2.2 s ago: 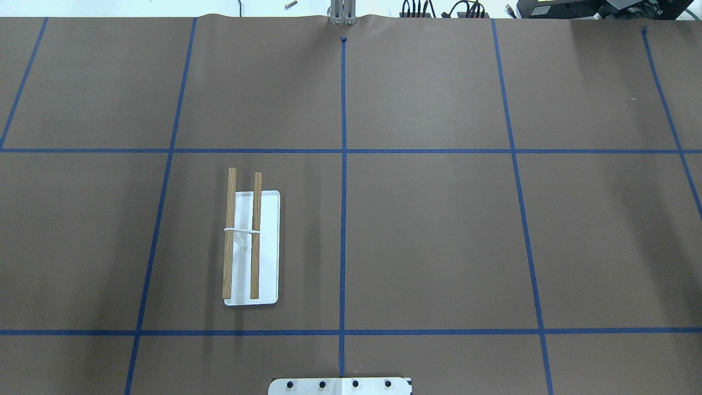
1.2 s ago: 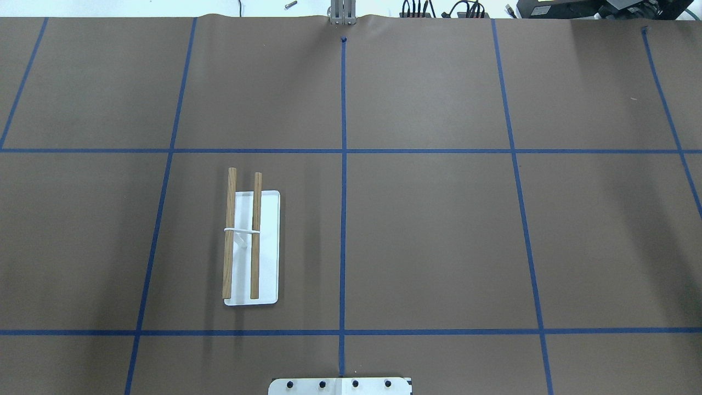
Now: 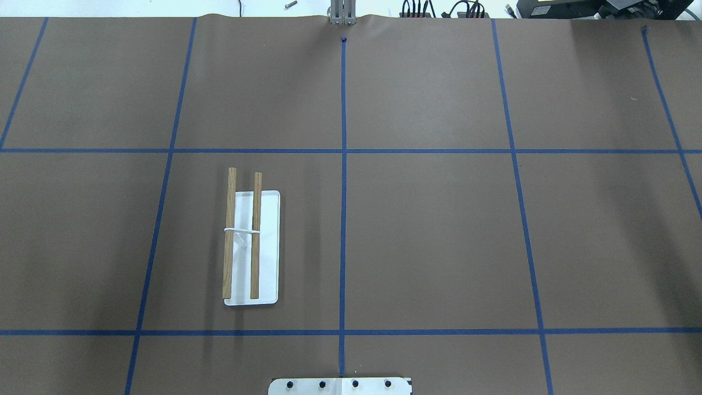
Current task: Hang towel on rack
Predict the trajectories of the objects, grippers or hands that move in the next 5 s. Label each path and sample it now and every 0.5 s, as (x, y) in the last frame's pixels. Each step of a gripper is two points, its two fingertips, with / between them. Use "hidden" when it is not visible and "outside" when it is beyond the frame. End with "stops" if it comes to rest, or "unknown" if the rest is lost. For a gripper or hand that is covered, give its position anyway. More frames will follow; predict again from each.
blue towel: hidden hidden hidden hidden hidden hidden hidden (698, 227) (651, 167) (556, 124) (443, 120)
robot's left gripper: outside outside outside outside outside outside outside outside outside outside (67, 67)/(103, 45)
robot's right gripper: outside outside outside outside outside outside outside outside (686, 146)/(687, 146) (581, 87)/(582, 87) (461, 88)/(461, 88)

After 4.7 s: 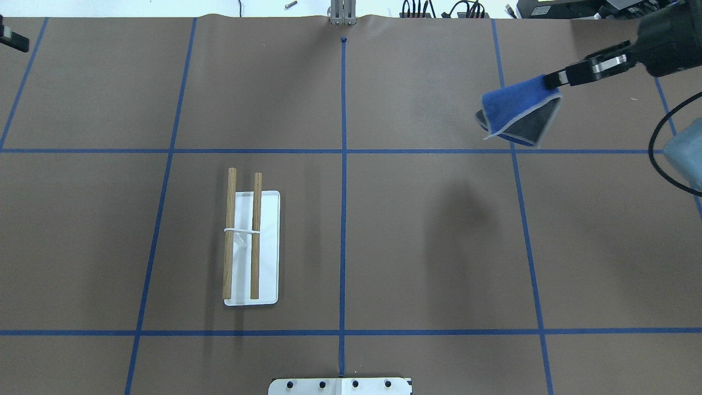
blue towel: (520, 111) (412, 127) (353, 157) (326, 154) (300, 151) (274, 148) (275, 152) (270, 155) (261, 155) (252, 166) (240, 184)
robot's left gripper: outside/(26, 48) (111, 81)/(147, 54) (172, 106)/(208, 71) (217, 124)/(253, 88) (245, 138)/(278, 99) (257, 151)/(290, 113) (273, 148)/(289, 129) (280, 137)/(281, 136) (278, 136)/(279, 134) (266, 150)/(267, 149) (254, 171)/(256, 170)
robot's right gripper: (539, 83)/(540, 82) (427, 95)/(428, 95) (348, 125)/(348, 125) (300, 129)/(300, 129) (275, 124)/(275, 124) (265, 118)/(266, 117) (272, 120)/(272, 120) (282, 144)/(284, 143) (308, 177)/(347, 169) (366, 185)/(419, 174) (433, 161)/(480, 146)

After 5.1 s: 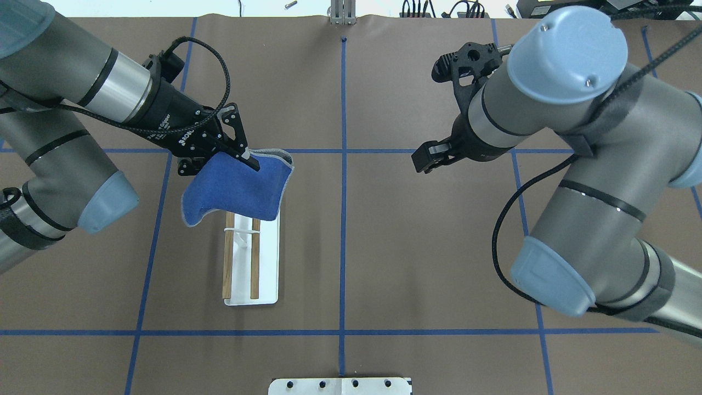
blue towel: (238, 188) (232, 223) (231, 220) (231, 213) (245, 216) stops
robot's left gripper: (252, 176)/(253, 175) (247, 207)/(248, 206) (240, 203)/(242, 202) (233, 188)/(245, 182) (229, 174)/(264, 155) (215, 122)/(249, 98) (132, 72)/(170, 61) outside/(36, 74) outside outside outside
robot's right gripper: (442, 153)/(489, 138) (495, 116)/(537, 97) (527, 104)/(566, 84) (551, 92)/(589, 71) (554, 91)/(591, 71) (590, 81)/(626, 61) (663, 88)/outside outside outside outside outside

